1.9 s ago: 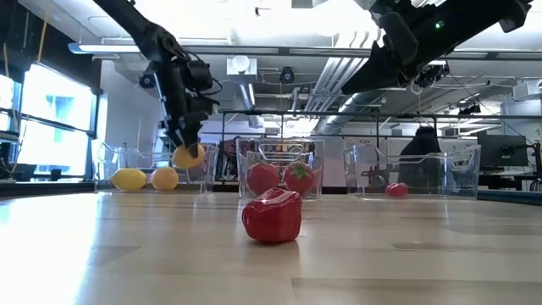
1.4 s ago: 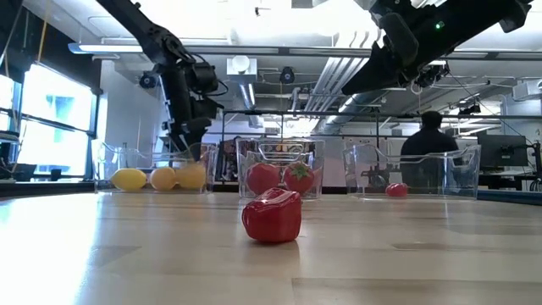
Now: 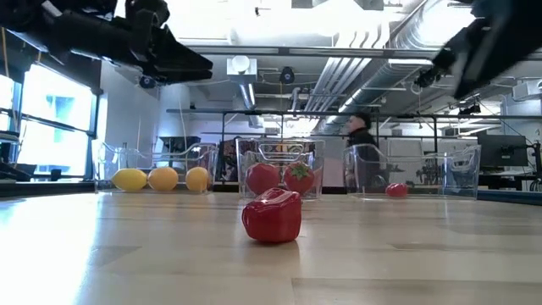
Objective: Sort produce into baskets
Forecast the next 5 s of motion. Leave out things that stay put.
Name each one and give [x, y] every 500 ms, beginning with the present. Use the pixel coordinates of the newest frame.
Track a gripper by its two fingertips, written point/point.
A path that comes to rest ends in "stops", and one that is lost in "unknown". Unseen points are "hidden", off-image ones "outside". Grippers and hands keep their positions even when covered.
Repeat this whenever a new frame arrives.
small red pepper: hidden hidden hidden hidden [504, 146] [404, 138] [402, 167] [415, 181] [423, 188] [430, 189] [437, 190]
robot's left gripper: [213, 75]/[213, 66] [212, 72]/[213, 64] [212, 74]/[213, 65] [211, 75]/[212, 67] [211, 75]/[212, 66] [212, 75]/[212, 66] [210, 81]/[210, 73] [210, 81]/[210, 73] [210, 81]/[210, 73] [210, 78]/[207, 71] [142, 65]/[134, 63]
robot's right gripper: [477, 87]/[461, 97] outside outside outside outside [377, 127]/[377, 126] [401, 169]/[402, 169] [412, 182]/[418, 180] [405, 162]/[419, 157] [394, 127]/[396, 127] [388, 115]/[388, 115]

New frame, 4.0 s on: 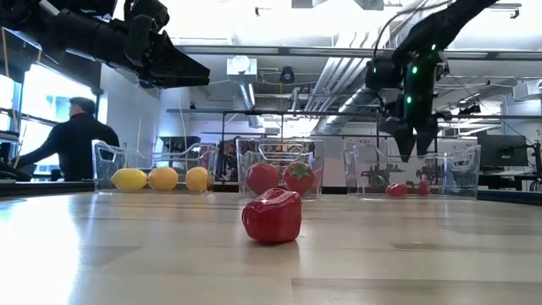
small red pepper: [423, 188] [430, 189] [437, 190] [444, 191] stops
robot's left gripper: [210, 81]/[210, 73] [210, 78]/[207, 71] [142, 65]/[134, 63] [41, 100]/outside outside outside outside outside outside [43, 191]/outside [65, 145]/[6, 135]
robot's right gripper: [405, 162]/[419, 157] [394, 127]/[396, 127] [388, 115]/[388, 115] [388, 112]/[388, 112] [389, 113]/[389, 113] [389, 113]/[389, 113] [389, 113]/[389, 113] [390, 114]/[390, 114] [390, 115]/[390, 115] [385, 127]/[385, 127] [371, 130]/[371, 130]

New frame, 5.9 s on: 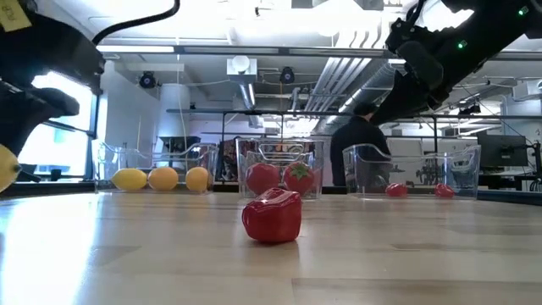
yellow lemon: [2, 168] [7, 160] [29, 153] [95, 170] [129, 184] [138, 184] [140, 185] [160, 185] [184, 185] [203, 185] [209, 185]
robot's left gripper: outside outside [58, 152]/[13, 151] [95, 171]/[62, 171] [80, 164]/[64, 167] [77, 139]/[77, 139] [111, 156]/[109, 153] [125, 175]/[122, 177] [158, 173]/[160, 179] [177, 178]/[182, 182] [190, 168]/[190, 180]
robot's right gripper: [372, 123]/[372, 123] [372, 123]/[372, 123] [372, 123]/[372, 123] [372, 124]/[372, 124] [372, 125]/[372, 125] [348, 159]/[348, 159] [320, 150]/[320, 150] [321, 164]/[321, 164] stops

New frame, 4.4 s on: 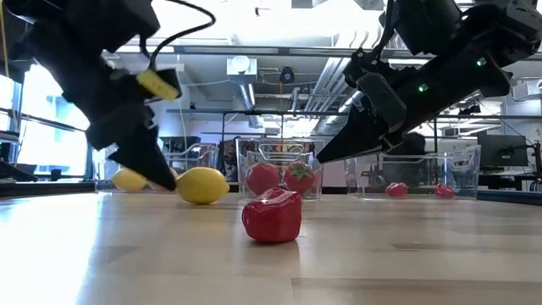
yellow lemon: [202, 186] [208, 185] [220, 185] [242, 186] [243, 186] [236, 186] [228, 185] [217, 185] [221, 185] [227, 186] [222, 185]
robot's left gripper: [172, 181]/[174, 188] [188, 166]/[190, 177] [196, 176]/[201, 183] [202, 176]/[214, 175] [219, 178]/[227, 179] [217, 196]/[221, 200] [214, 203]/[217, 203] [191, 195]/[196, 199] [197, 184]/[204, 187] [208, 180]/[215, 181] [205, 181]/[213, 179]
robot's right gripper: [319, 160]/[319, 160] [319, 160]/[319, 160] [319, 160]/[319, 160] [311, 149]/[311, 149] [275, 180]/[275, 180] [258, 193]/[260, 193] [246, 189]/[249, 189] [234, 178]/[234, 178] [243, 178]/[243, 178] [245, 180]/[245, 180] [244, 185]/[244, 185]

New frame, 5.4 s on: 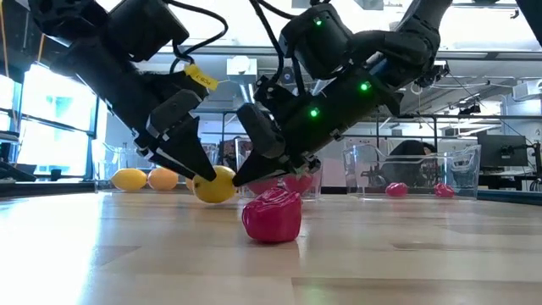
yellow lemon: [214, 184] [209, 170] [203, 156] [197, 142] [174, 120] [167, 141] [160, 163] [154, 180] stops
yellow lemon: [129, 180] [129, 180] [129, 180] [129, 180] [129, 180] [124, 179] [120, 179] [117, 179] [120, 179] stops
robot's left gripper: [204, 180]/[214, 178] [207, 184]/[217, 182] [210, 186]/[217, 186] [190, 142]/[197, 140] [166, 117]/[174, 115] [163, 158]/[170, 157] [157, 173]/[166, 174] [169, 147]/[180, 148] [216, 89]/[223, 83] [203, 116]/[207, 112] [199, 102]/[199, 102]
robot's right gripper: [235, 182]/[235, 182] [225, 191]/[225, 191] [229, 190]/[229, 190] [262, 150]/[262, 150] [264, 152]/[264, 152] [264, 153]/[264, 153] [264, 153]/[264, 153] [267, 154]/[267, 154] [270, 163]/[270, 163] [278, 154]/[278, 154] [316, 151]/[316, 151]

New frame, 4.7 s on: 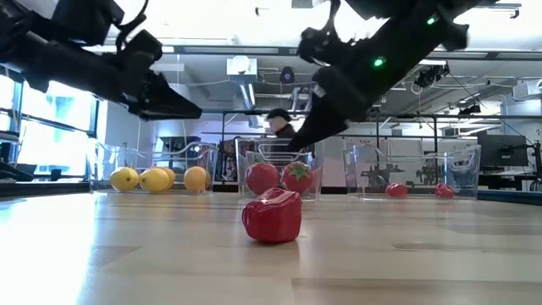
small red pepper: [272, 216] [272, 216] [272, 216] [272, 216] [262, 215] [254, 214] [249, 212] [245, 210] stops
robot's left gripper: [201, 115]/[202, 113] [199, 102]/[199, 101] [201, 117]/[201, 117] stops
robot's right gripper: [291, 148]/[291, 148] [323, 163]/[321, 163] [317, 183]/[300, 184] [308, 198]/[294, 197] [302, 205]/[302, 205] [301, 208]/[293, 207] [291, 198]/[281, 198] [283, 199]/[283, 199] [296, 216]/[296, 216] [302, 214]/[292, 215] [284, 202]/[282, 203]

